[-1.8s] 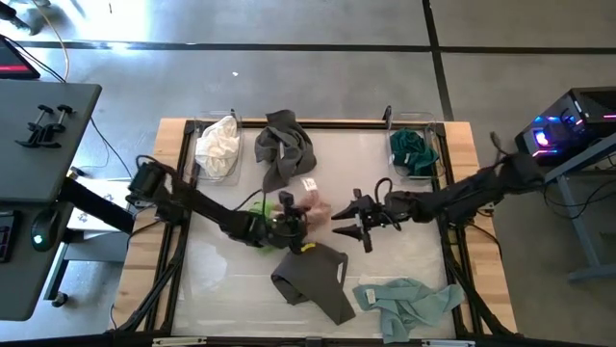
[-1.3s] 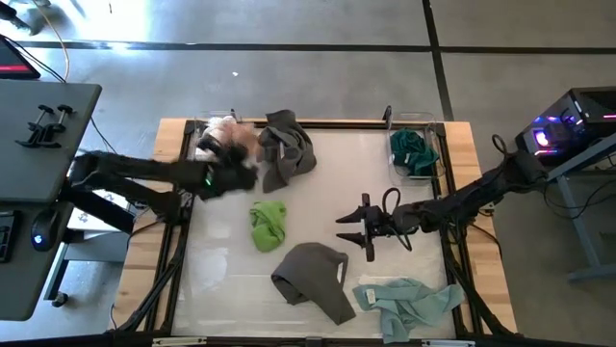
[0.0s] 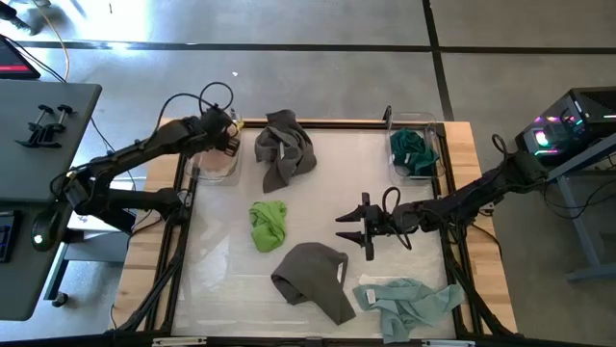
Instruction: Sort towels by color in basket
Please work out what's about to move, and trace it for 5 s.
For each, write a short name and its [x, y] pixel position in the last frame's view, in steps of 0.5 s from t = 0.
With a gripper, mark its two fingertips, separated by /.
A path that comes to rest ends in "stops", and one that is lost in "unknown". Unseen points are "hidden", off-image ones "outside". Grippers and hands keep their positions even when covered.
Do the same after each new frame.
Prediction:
robot's left gripper: [212, 131]/[222, 136] [212, 130]/[216, 132] [211, 134]/[220, 141] [206, 139]/[216, 145] [227, 152]/[227, 152] [216, 147]/[223, 151] [213, 134]/[220, 137] [223, 144]/[224, 144] [227, 136]/[227, 136] [214, 129]/[221, 131] [223, 141]/[227, 142]

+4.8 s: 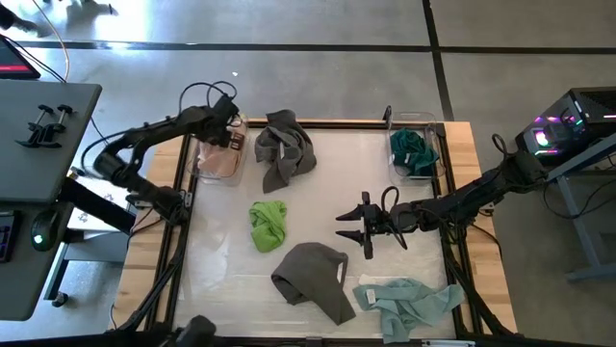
robot's left gripper: [218, 139]/[223, 141] [224, 145]/[230, 147] [216, 136]/[225, 138] [222, 147]/[229, 148] [221, 142]/[228, 143] [227, 125]/[232, 126] [219, 122]/[223, 123] [219, 119]/[219, 119] [218, 116]/[218, 116] [216, 115]/[216, 115] [259, 119]/[259, 119]
robot's right gripper: [336, 232]/[336, 220] [336, 232]/[336, 220] [335, 231]/[336, 218] [336, 231]/[336, 218] [336, 231]/[336, 219] [334, 226]/[335, 214] [333, 221]/[334, 209] [333, 222]/[334, 210] [334, 222]/[334, 211] [334, 225]/[335, 214] [333, 216]/[334, 205]

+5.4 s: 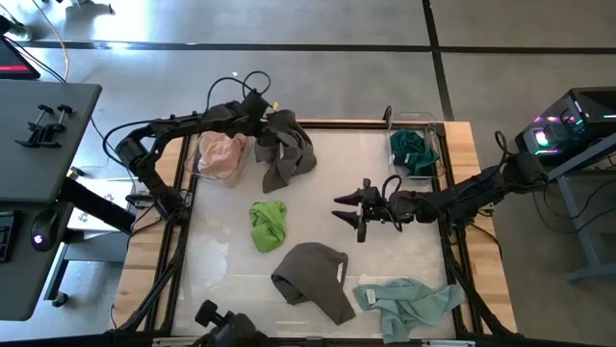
robot's left gripper: [258, 126]/[258, 126] [251, 111]/[251, 111] [253, 152]/[253, 152] [230, 171]/[233, 177] [227, 165]/[233, 174] [228, 169]/[231, 173] [235, 167]/[237, 169] [221, 163]/[227, 172] [219, 154]/[226, 163] [256, 181]/[256, 193] [271, 212]/[272, 222]
robot's right gripper: [332, 212]/[334, 201] [332, 212]/[334, 202] [332, 213]/[334, 202] [332, 211]/[334, 201] [332, 212]/[334, 201] [332, 212]/[334, 201] [332, 212]/[334, 201] [332, 212]/[334, 201] [332, 210]/[335, 199] [349, 224]/[351, 215] [351, 227]/[355, 219]

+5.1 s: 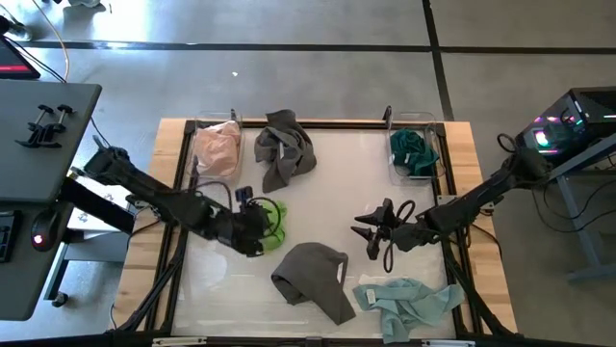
lime green towel: [268, 225] [268, 225] [269, 225] [264, 218] [236, 144] [220, 145] stops
robot's left gripper: [272, 211]/[274, 221] [268, 219]/[274, 236] [273, 221]/[275, 235] [274, 220]/[275, 221] [232, 137]/[232, 137] [227, 139]/[228, 140] [215, 136]/[223, 144] [215, 131]/[222, 137] [213, 140]/[219, 145] [209, 127]/[218, 134] [223, 144]/[229, 149]

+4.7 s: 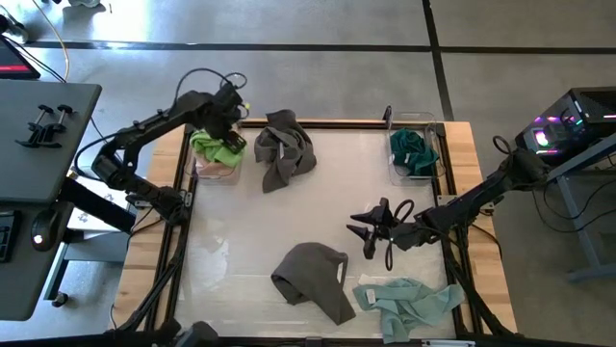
robot's left gripper: [223, 136]/[230, 142] [222, 145]/[228, 150] [215, 137]/[221, 143] [212, 133]/[216, 136] [214, 135]/[220, 141] [216, 123]/[225, 132] [258, 160]/[262, 172] [283, 194]/[286, 207] [294, 209]/[296, 222] [298, 215]/[298, 229] [299, 211]/[299, 225]
robot's right gripper: [346, 226]/[350, 218] [346, 225]/[350, 217] [346, 225]/[350, 217] [346, 225]/[350, 217] [346, 225]/[350, 217] [348, 234]/[350, 225] [369, 256]/[370, 248] [382, 270]/[383, 267] [358, 293]/[360, 281] [306, 277]/[303, 260] [308, 273]/[303, 262]

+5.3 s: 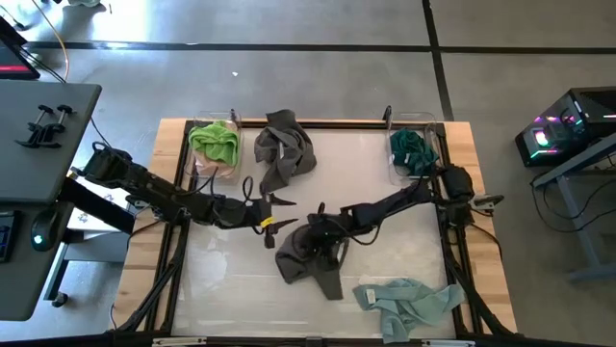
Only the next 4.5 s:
dark gray towel: [311, 258] [346, 206] [397, 151] [409, 152] [407, 152] [407, 153] [406, 154] [409, 151] [409, 151] [413, 146]
robot's left gripper: [297, 205]/[298, 219] [283, 204]/[287, 217] [285, 201]/[289, 214] [290, 202]/[293, 215] stops
robot's right gripper: [310, 253]/[310, 251] [347, 218]/[347, 216] [412, 136]/[414, 136] [420, 131]/[422, 130] [408, 145]/[410, 143] [406, 143]/[418, 137] [383, 175]/[388, 163] [386, 182]/[382, 169] [384, 167]/[381, 155] [395, 154]/[396, 149]

